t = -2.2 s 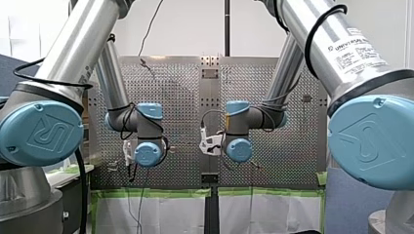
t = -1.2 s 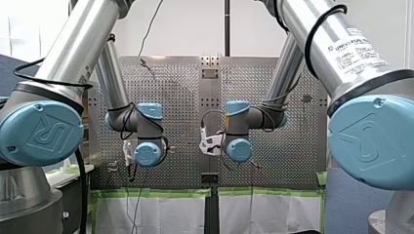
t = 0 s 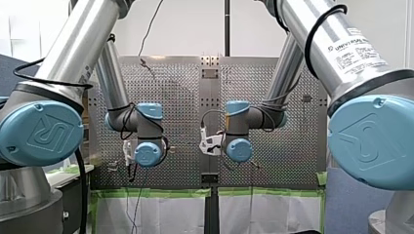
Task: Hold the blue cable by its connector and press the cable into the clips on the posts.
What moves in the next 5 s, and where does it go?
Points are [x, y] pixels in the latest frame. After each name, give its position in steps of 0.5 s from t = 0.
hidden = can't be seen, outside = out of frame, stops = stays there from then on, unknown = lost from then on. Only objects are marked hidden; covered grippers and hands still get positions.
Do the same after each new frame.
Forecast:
blue cable: [155, 167] [155, 167] [155, 167] [155, 167] [155, 167] [155, 167] [155, 169] [154, 174] [154, 175] [151, 173] [145, 166]
robot's left gripper: [163, 143] [163, 143] [163, 143] [163, 143] [163, 143] [163, 143] [161, 147] [159, 155] [159, 155] [158, 155] [145, 151]
robot's right gripper: [221, 139] [221, 139] [221, 139] [221, 139] [221, 139] [221, 139] [216, 143] [216, 161] [216, 162] [215, 161] [212, 141]

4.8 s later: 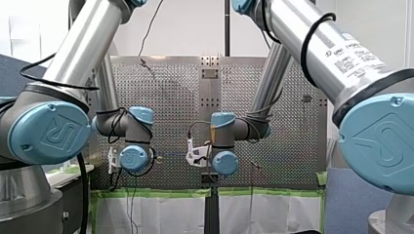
blue cable: [146, 171] [143, 160] [143, 148] [143, 137] [139, 130] [136, 125] [134, 122] [132, 119] [130, 118] stops
robot's left gripper: [150, 155] [147, 139] [150, 121] [148, 109] [146, 88] [143, 72] [138, 62] [135, 60] [132, 64] stops
robot's right gripper: [209, 148] [215, 130] [213, 113] [207, 91] [199, 87] [194, 78] [192, 69] [192, 62] [192, 60] stops

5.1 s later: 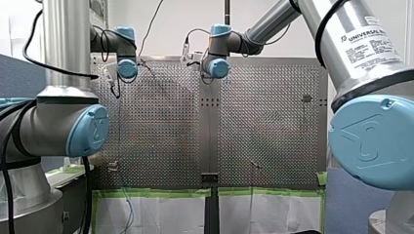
blue cable: [127, 118] [127, 119] [127, 122] [123, 128] [120, 125] [120, 125] [125, 125] [129, 125] [131, 123] [133, 119] [135, 119]
robot's left gripper: [130, 66] [131, 65] [132, 68] [128, 65] [131, 73] [132, 73] [130, 75] [133, 70] [130, 71] [134, 63] [137, 63]
robot's right gripper: [194, 59] [196, 60] [199, 60] [200, 67] stops

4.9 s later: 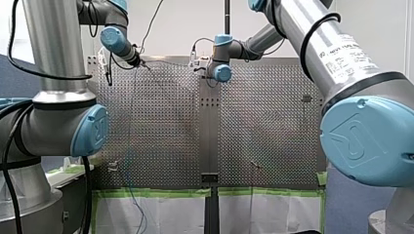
robot's left gripper: [136, 60] [137, 65] [138, 63] [138, 60] [138, 60] [138, 60] [150, 62] [161, 63] [153, 65] stops

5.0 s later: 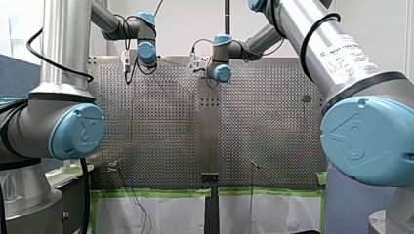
blue cable: [136, 122] [135, 122] [133, 122] [133, 123] [133, 123] [133, 121] [133, 112] [135, 107] [140, 114] [146, 119] [153, 122]
robot's left gripper: [151, 62] [152, 62] [151, 64] [152, 64] [153, 67] [160, 83] [168, 104] [180, 118] [183, 130] [185, 142] [194, 147]
robot's right gripper: [199, 67] [200, 68] [201, 68] [201, 69] [202, 74] [206, 89] [212, 98] [216, 115] [223, 142] [235, 171] [253, 197]

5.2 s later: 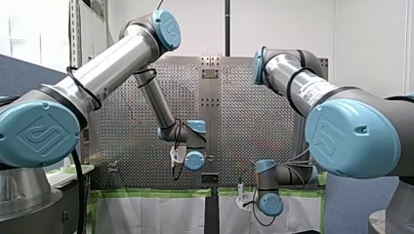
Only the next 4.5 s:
blue cable: [155, 123] [158, 124] [160, 124] [163, 128] [166, 131] [168, 131] stops
robot's left gripper: [200, 150] [213, 163] [221, 175] [225, 189] [232, 195] [237, 187] [242, 174] [242, 172] [243, 169] [242, 166]
robot's right gripper: [257, 199] [268, 180] [272, 171] [274, 169] [279, 169] [286, 168] [288, 165] [293, 164] [295, 162] [295, 161]

